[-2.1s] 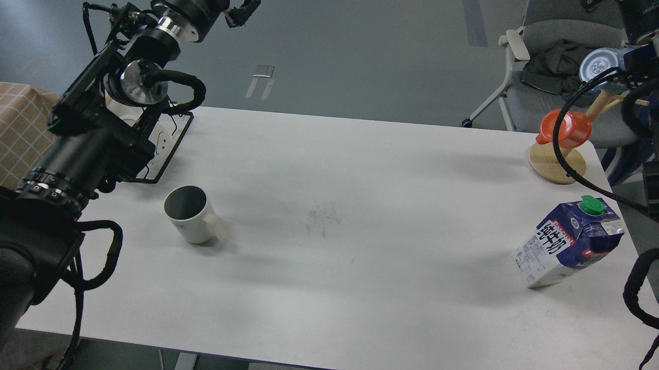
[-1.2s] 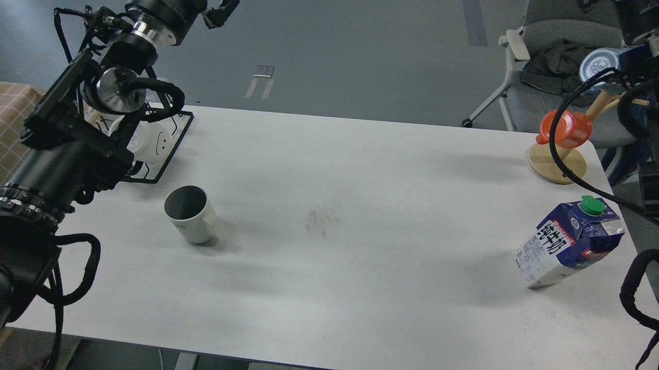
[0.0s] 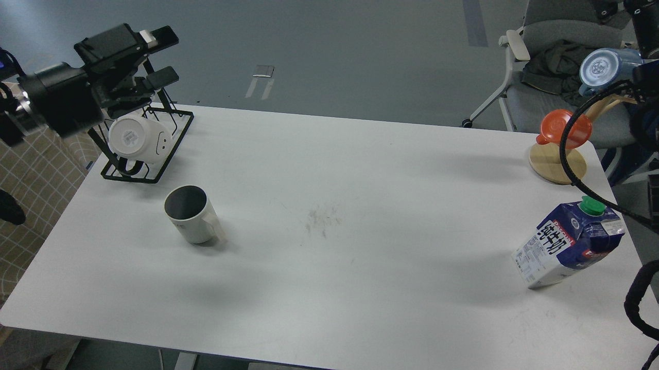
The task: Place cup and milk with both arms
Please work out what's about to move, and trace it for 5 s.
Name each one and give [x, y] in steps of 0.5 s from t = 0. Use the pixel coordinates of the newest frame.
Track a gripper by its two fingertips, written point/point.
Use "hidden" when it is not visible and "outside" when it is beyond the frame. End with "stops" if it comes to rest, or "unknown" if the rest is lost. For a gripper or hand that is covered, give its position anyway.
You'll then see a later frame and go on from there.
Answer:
white mug with dark interior: [193, 215] [193, 215] [193, 215] [193, 215] [193, 215] [193, 215] [193, 215] [196, 218] [234, 190] [273, 159] [319, 182]
left gripper: [176, 75]/[175, 38] [203, 130]/[201, 124] [212, 169]/[211, 163] [213, 156]/[212, 150] [197, 162]/[196, 156] [180, 181]/[179, 175] [176, 199]/[174, 194] [179, 207]/[173, 205] [213, 180]/[207, 179] [251, 150]/[244, 151] [299, 169]/[292, 175]

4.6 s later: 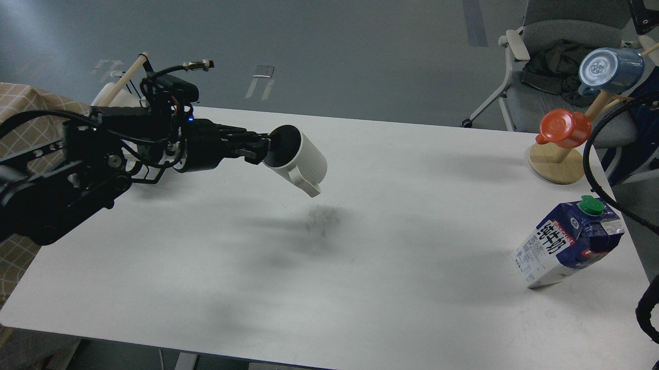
white mug with dark interior: [297, 157] [327, 192] [356, 225] stops
left gripper: [272, 147]/[265, 149] [310, 178]/[302, 185] [346, 208]/[338, 219] [371, 182]/[361, 185] [346, 66]/[329, 66] [272, 5]/[240, 0] [195, 13]/[145, 0] [171, 21]/[115, 0] [177, 27]/[122, 0] [185, 35]/[135, 0] [192, 44]/[148, 0]
right gripper: outside outside outside outside outside outside outside outside [575, 268]/[640, 260] [546, 249]/[609, 245] [547, 232]/[602, 234]

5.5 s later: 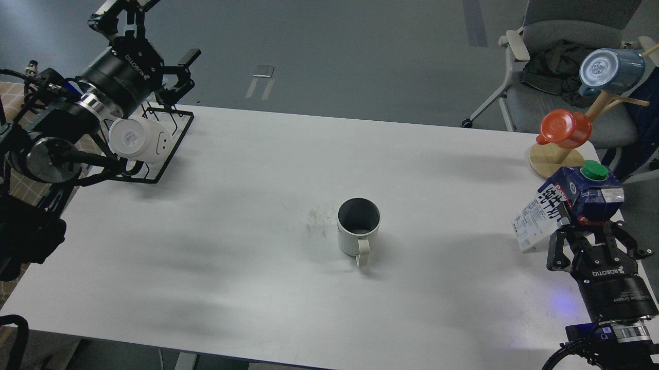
blue and white milk carton with green cap: [566, 207] [490, 183] [442, 192] [432, 200] [431, 199] [425, 198] stops
left gripper: [199, 51]/[160, 0] [209, 58]/[174, 3] [210, 61]/[177, 5] [214, 64]/[183, 8] [210, 65]/[179, 8] [205, 63]/[173, 7] [205, 58]/[171, 4] [207, 52]/[170, 1] [206, 36]/[163, 0] [202, 16]/[156, 0] [200, 4]/[152, 0]
right gripper: [563, 205]/[608, 209] [489, 182]/[529, 184] [440, 190]/[477, 188] [429, 197]/[466, 193] [425, 197]/[465, 192] [418, 207]/[464, 190] [456, 194]/[509, 174] [512, 170]/[571, 154] [557, 96]/[624, 79] [548, 43]/[609, 30] [543, 10]/[600, 0]

